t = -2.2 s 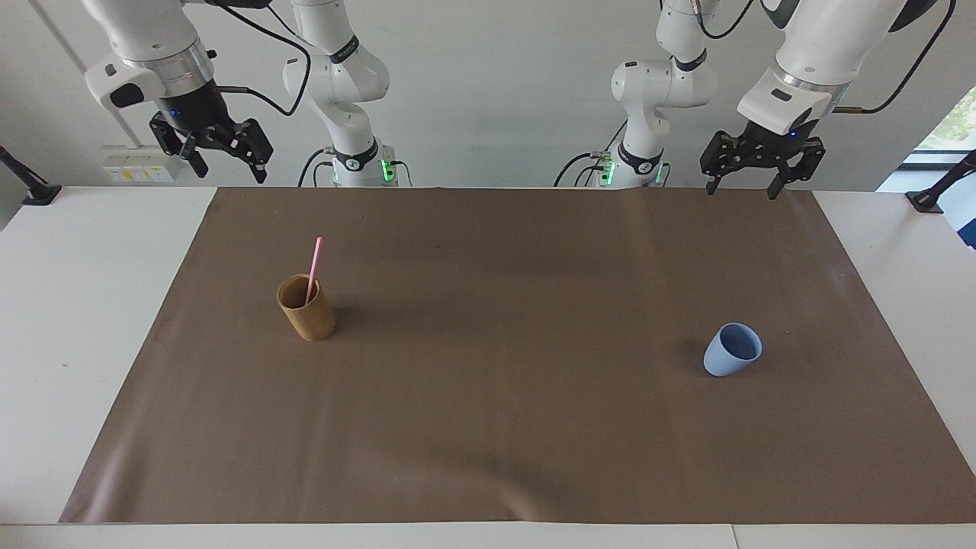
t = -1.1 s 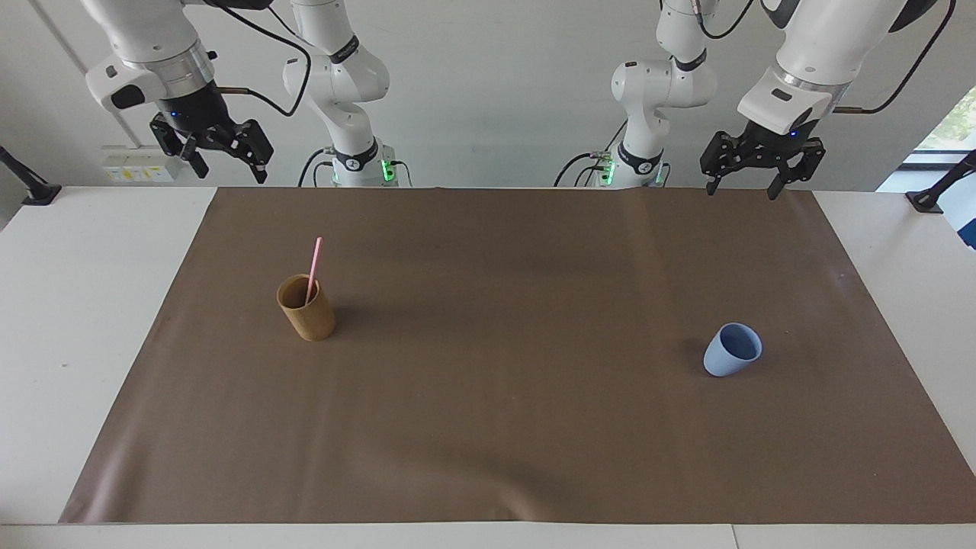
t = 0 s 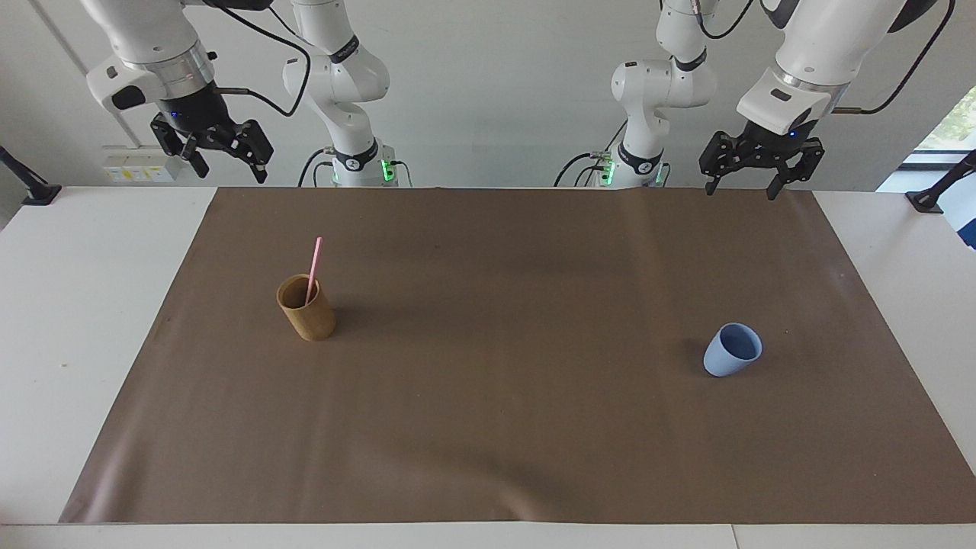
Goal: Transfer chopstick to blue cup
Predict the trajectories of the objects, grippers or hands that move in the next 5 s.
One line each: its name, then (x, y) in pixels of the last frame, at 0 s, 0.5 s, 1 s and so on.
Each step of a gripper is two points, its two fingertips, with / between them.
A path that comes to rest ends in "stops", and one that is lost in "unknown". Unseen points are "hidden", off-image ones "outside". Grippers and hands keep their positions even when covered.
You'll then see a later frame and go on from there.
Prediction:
robot's left gripper: (714, 191)/(771, 194) (714, 191)/(771, 194) (714, 191)/(771, 195) (714, 191)/(771, 195) (720, 196)/(778, 200) (774, 235)/(832, 240) (773, 307)/(826, 313) (754, 340)/(801, 347) (739, 347)/(784, 354) (743, 352)/(757, 354) (733, 350)/(734, 350)

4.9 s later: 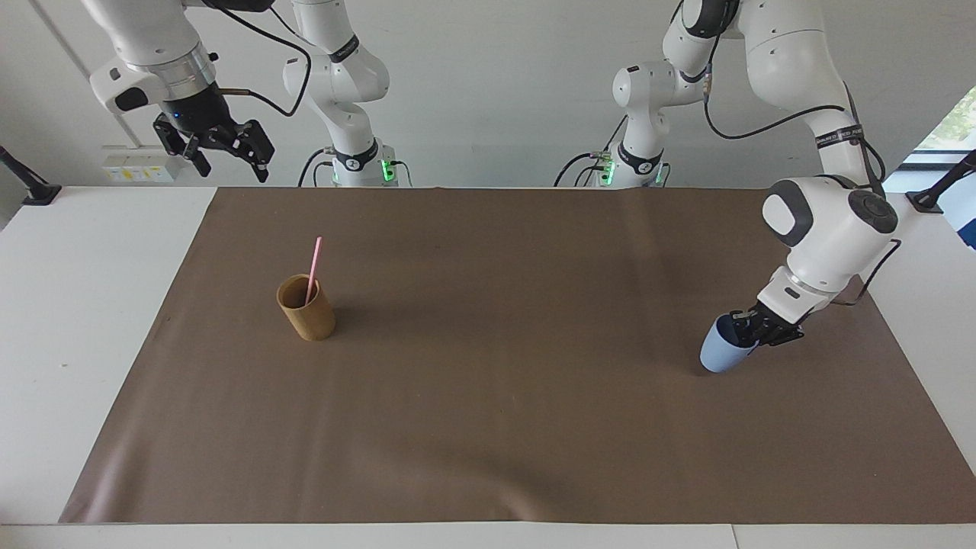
blue cup: (729, 343) (671, 333) (579, 308) (512, 290) (494, 290) stops
robot's left gripper: (745, 351)/(747, 351) (643, 332)/(645, 332) (548, 297)/(550, 297) (511, 296)/(513, 296) (499, 284)/(534, 287) (593, 240)/(640, 243) (697, 210)/(749, 215) (733, 192)/(789, 194) (726, 187)/(781, 190) stops
robot's right gripper: (209, 172)/(262, 177) (208, 172)/(262, 177) (206, 173)/(260, 178) (207, 173)/(260, 178) (202, 170)/(255, 176) (206, 176)/(260, 180) (212, 180)/(266, 182) (248, 198)/(295, 207) (289, 242)/(327, 256) (301, 245)/(335, 261) (313, 252)/(325, 258)

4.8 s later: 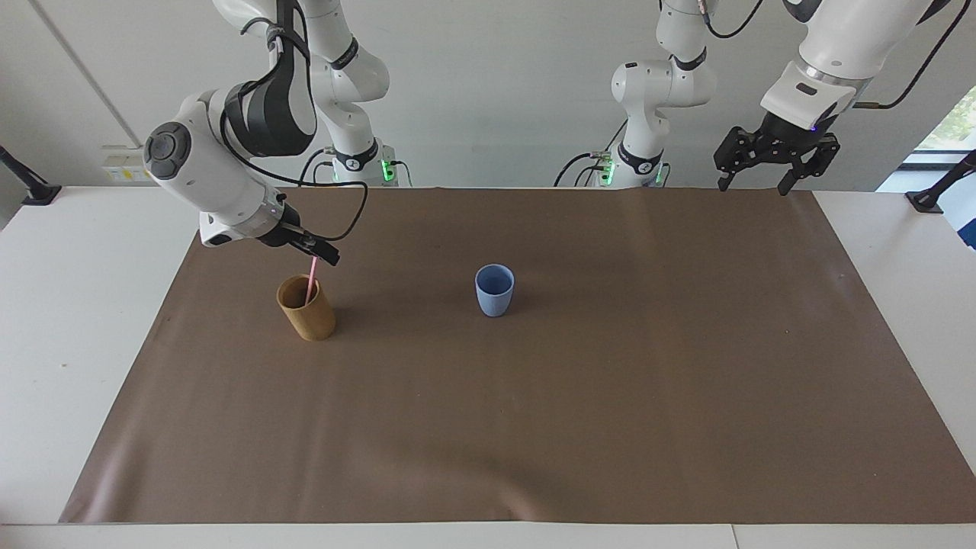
pink chopstick: (311, 282) (313, 283) (312, 280) (308, 239) (354, 214) (391, 209) (475, 221) (499, 233) (500, 248) (500, 254) (510, 269)
robot's right gripper: (305, 248)/(331, 260) (318, 254)/(321, 256) (313, 244)/(316, 245) (306, 198)/(309, 199) (344, 165)/(347, 166) (459, 168)/(461, 170) (510, 188)/(512, 190) (509, 202)/(511, 205) (510, 224)/(512, 227) (486, 220)/(508, 240) (408, 235)/(448, 248)

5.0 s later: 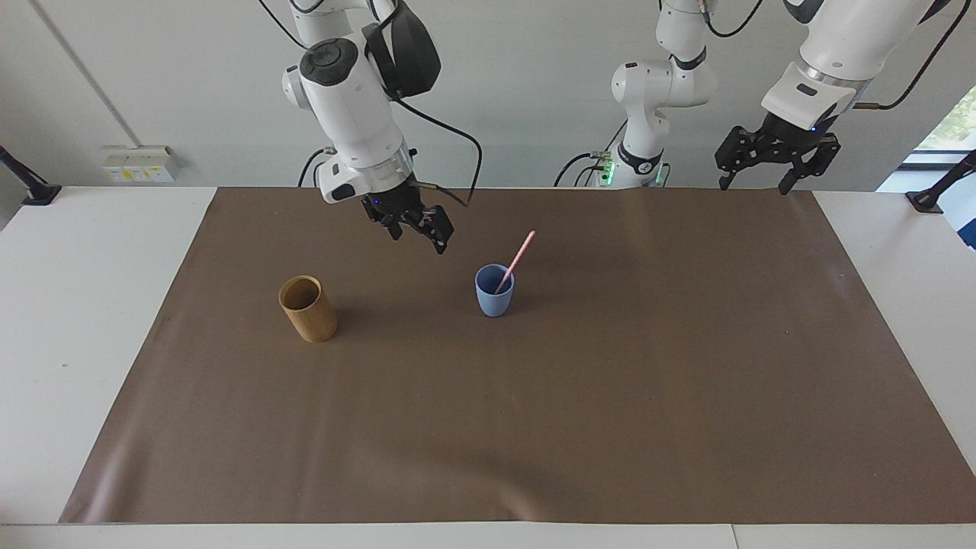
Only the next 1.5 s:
robot's right gripper: (399, 236)/(440, 248) (313, 238)/(363, 242) (245, 194)/(298, 200) (226, 166)/(280, 171)

